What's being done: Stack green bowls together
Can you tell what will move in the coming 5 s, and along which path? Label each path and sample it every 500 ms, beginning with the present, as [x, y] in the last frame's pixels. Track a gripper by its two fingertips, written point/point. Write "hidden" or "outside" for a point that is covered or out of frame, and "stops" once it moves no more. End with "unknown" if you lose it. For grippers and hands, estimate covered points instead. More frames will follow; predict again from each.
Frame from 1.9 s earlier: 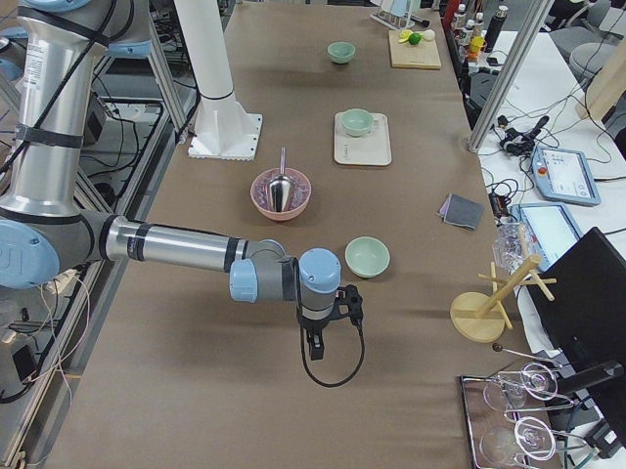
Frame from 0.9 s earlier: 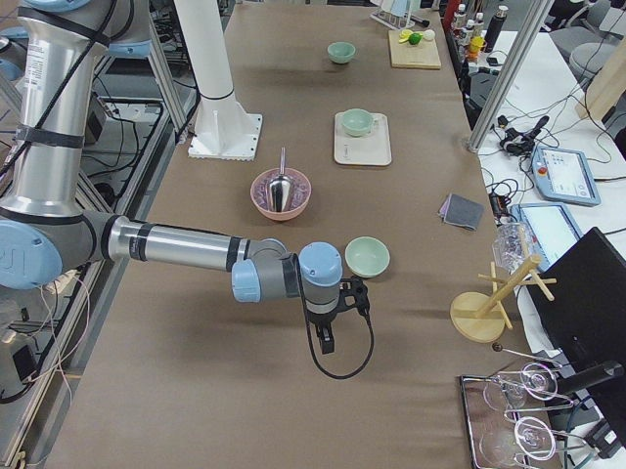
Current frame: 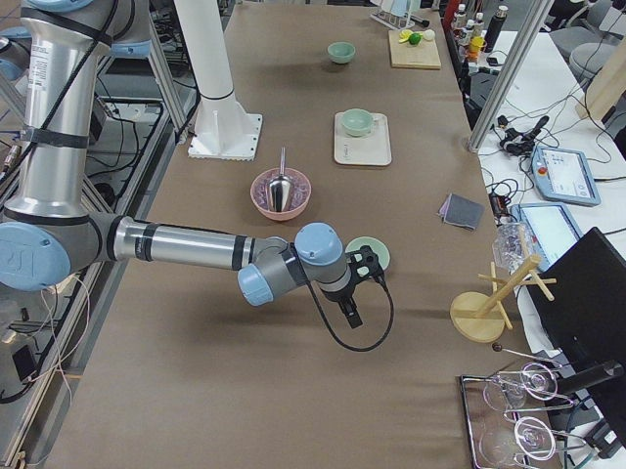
light green bowl: [341, 53] [341, 53] [341, 53] [341, 53] [341, 53] [342, 54] [346, 69] [350, 83] [354, 97] [358, 109] [359, 116]
robot's left gripper: outside/[345, 4] [349, 18]/[344, 23] [346, 35]/[342, 41] [343, 45]/[341, 48] [343, 47]/[342, 48] [343, 48]/[342, 48] [347, 46]/[347, 47] [352, 68]/[352, 69] [356, 90]/[356, 90] [361, 104]/[361, 105] [359, 108]/[359, 109]
robot's right gripper: [342, 291]/[356, 320] [350, 274]/[358, 304] [351, 270]/[358, 299] [351, 270]/[358, 299] [352, 271]/[358, 299] [351, 271]/[358, 300] [350, 272]/[358, 300] stops

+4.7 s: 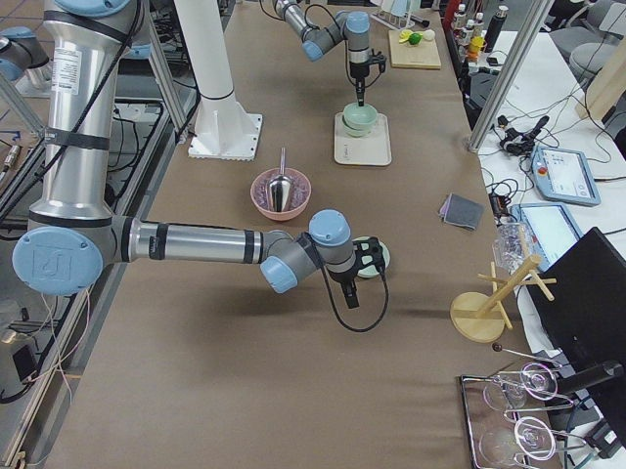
robot's left gripper: [360, 107]/[360, 107] [358, 109]/[358, 109] [358, 109]/[358, 109] [358, 109]/[358, 109] [357, 109]/[357, 110] [357, 111]/[357, 111] [358, 109]/[358, 111] [362, 76]/[358, 85] [365, 41]/[357, 50] [364, 29]/[356, 39] [365, 28]/[356, 38]
robot's right gripper: [347, 275]/[354, 303] [347, 275]/[354, 303] [347, 275]/[354, 303] [347, 275]/[354, 303] [347, 275]/[354, 303] [347, 275]/[354, 303] [349, 273]/[356, 301] [359, 266]/[367, 293] [367, 264]/[373, 289] [365, 265]/[368, 286] [364, 274]/[365, 283]

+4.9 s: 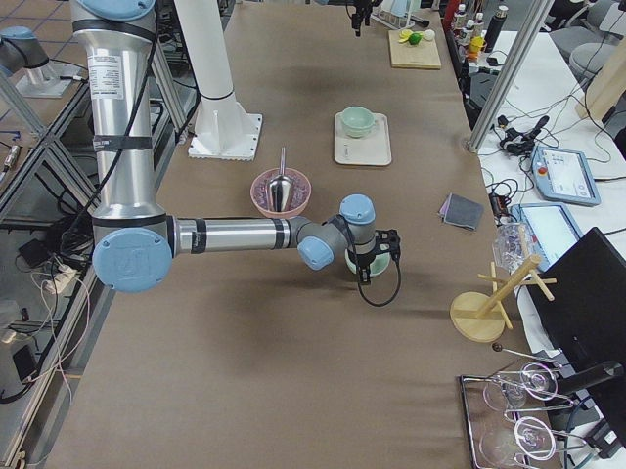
light green bowl: [367, 257] [373, 243] [378, 228] [382, 211] [374, 173] [366, 136] [363, 125] [360, 120] [358, 115] stops
robot's left gripper: [365, 28]/[356, 38] [365, 29]/[356, 39] [366, 27]/[358, 37] [365, 20]/[360, 30] outside/[355, 3] outside outside stops
robot's right gripper: [364, 272]/[366, 285] [365, 276]/[365, 279] [372, 263]/[372, 265] [387, 226]/[388, 228] [382, 180]/[382, 182] [362, 145]/[362, 146] [351, 132]/[351, 133] [356, 122]/[355, 123] [348, 123]/[347, 124] stops

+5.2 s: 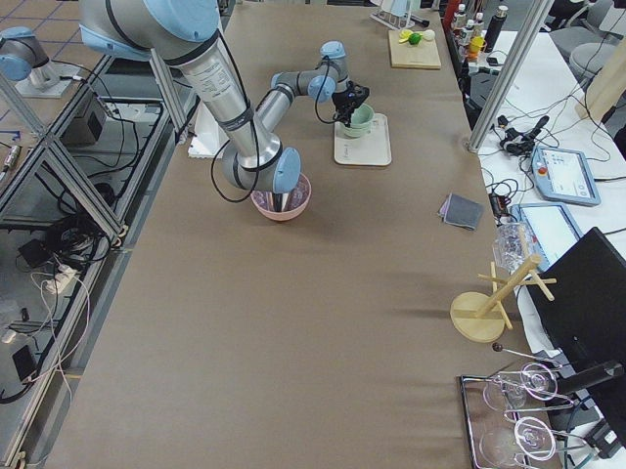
robot's right gripper: [349, 128]/[348, 128] [348, 128]/[348, 128] [354, 119]/[348, 129] [363, 125]/[358, 141] [371, 166]/[371, 184] [362, 234]/[369, 258] [316, 293]/[317, 326] [309, 301]/[310, 335] [317, 303]/[321, 336] stops

